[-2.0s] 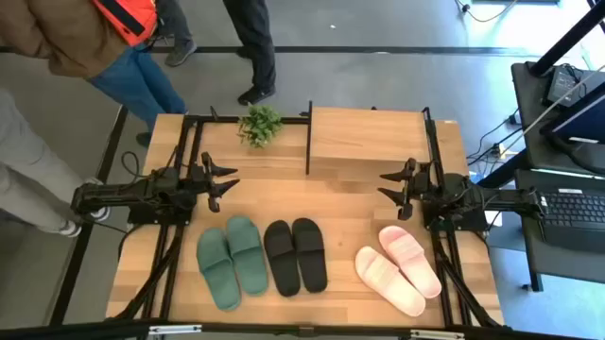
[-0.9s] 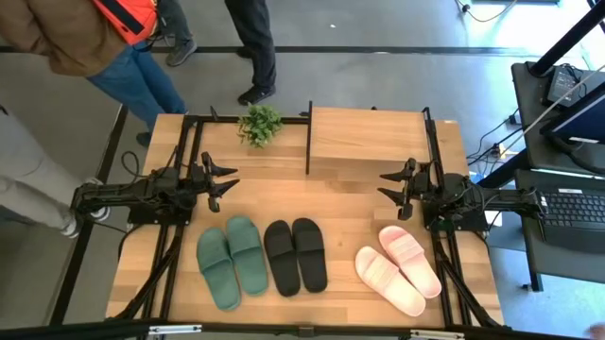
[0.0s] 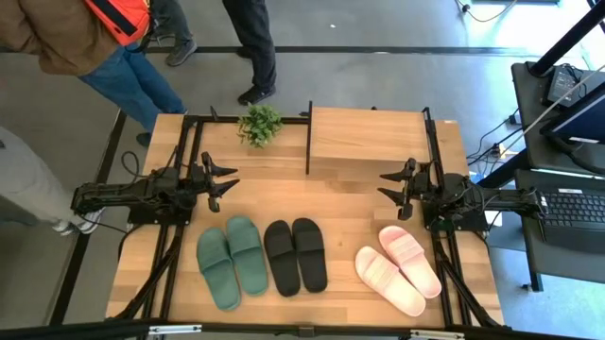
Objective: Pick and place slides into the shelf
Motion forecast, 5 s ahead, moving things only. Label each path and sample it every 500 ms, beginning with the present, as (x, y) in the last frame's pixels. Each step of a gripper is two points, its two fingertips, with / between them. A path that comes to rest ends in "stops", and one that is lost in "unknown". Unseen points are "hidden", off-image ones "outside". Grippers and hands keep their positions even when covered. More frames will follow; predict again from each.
robot's right gripper: (378, 187)/(380, 176) (378, 187)/(380, 176) (378, 187)/(380, 175) (379, 187)/(380, 175) (378, 185)/(380, 174) (378, 184)/(380, 173) (378, 186)/(382, 169) (380, 181)/(386, 161) (362, 180)/(367, 159) (364, 205)/(366, 183) (389, 238)/(394, 216)

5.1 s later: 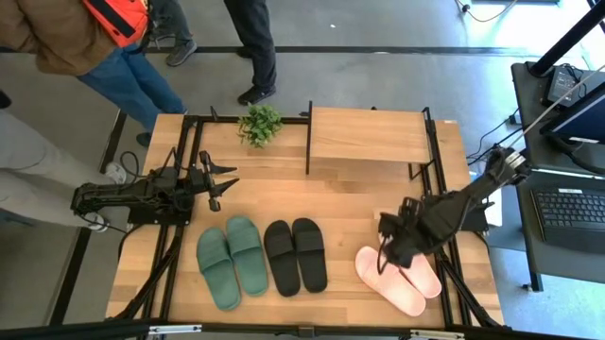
pink slide sandal: (410, 262) (410, 262) (410, 262) (410, 262) (410, 261) (410, 262) (410, 266) (378, 251) (362, 207) (351, 157) (363, 127)
robot's right gripper: (392, 244)/(398, 223) (411, 263)/(415, 241) (408, 260)/(410, 240) (407, 258)/(407, 243) (407, 252)/(407, 249) (409, 250)/(409, 249) (408, 255)/(408, 254) (381, 244)/(381, 243) (355, 199)/(355, 198) (351, 141)/(352, 140) (372, 108)/(373, 108)

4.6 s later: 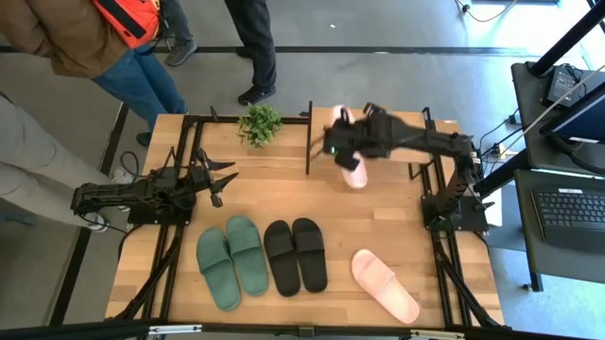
pink slide sandal: (349, 146) (367, 123) (378, 110) (389, 114) (403, 126) (414, 134) (416, 135) stops
robot's right gripper: (355, 131)/(356, 130) (375, 105)/(375, 104) (386, 96)/(387, 95) (388, 97)/(389, 96) (406, 113)/(406, 113) (417, 121)/(417, 120) (417, 119)/(417, 118) (418, 117)/(419, 116) (418, 120)/(418, 119) (419, 123)/(420, 120) (418, 128)/(421, 118)

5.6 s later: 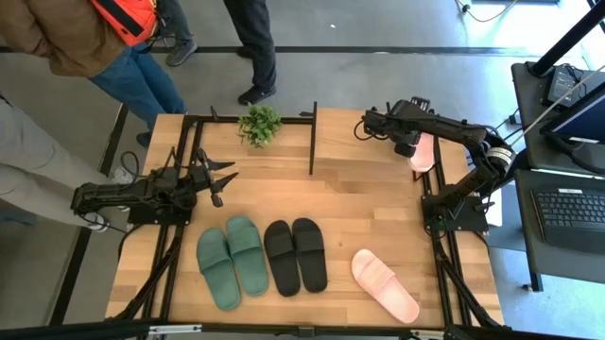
robot's right gripper: (420, 129)/(424, 119) (422, 126)/(425, 116) (420, 130)/(425, 120) (414, 132)/(420, 121) (382, 161)/(387, 150) (366, 223)/(368, 209) (367, 270)/(366, 257) (392, 297)/(389, 284) (389, 291)/(385, 278) (387, 286)/(383, 275) (377, 276)/(375, 266)

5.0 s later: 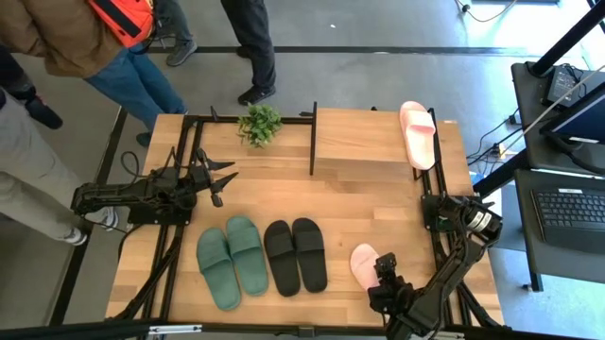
pink slide sandal: (381, 281) (381, 281) (380, 281) (380, 280) (382, 283) (360, 245) (350, 200) (369, 152) (390, 132) (385, 129) (390, 129)
robot's right gripper: (377, 276)/(375, 266) (374, 273)/(372, 263) (372, 276)/(370, 266) (372, 274)/(370, 268) (373, 268)/(373, 267) (351, 237)/(351, 236) (342, 181)/(342, 180) (369, 125)/(369, 124) (392, 113)/(392, 112) (385, 111)/(385, 110) (391, 111)/(391, 110)

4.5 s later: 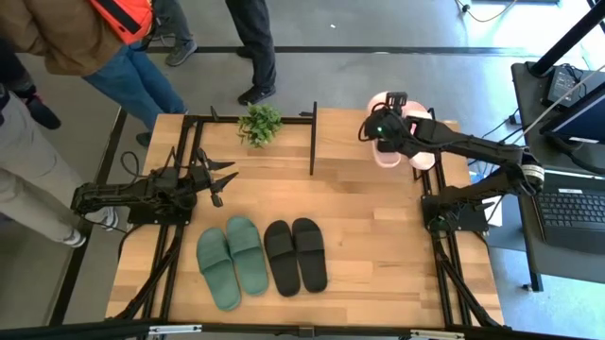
robot's right gripper: (385, 111)/(385, 110) (391, 111)/(391, 110) (390, 112)/(390, 111) (391, 112)/(391, 112) (390, 117)/(390, 116) (389, 119)/(390, 113) (389, 121)/(390, 112) (389, 122)/(390, 113) stops

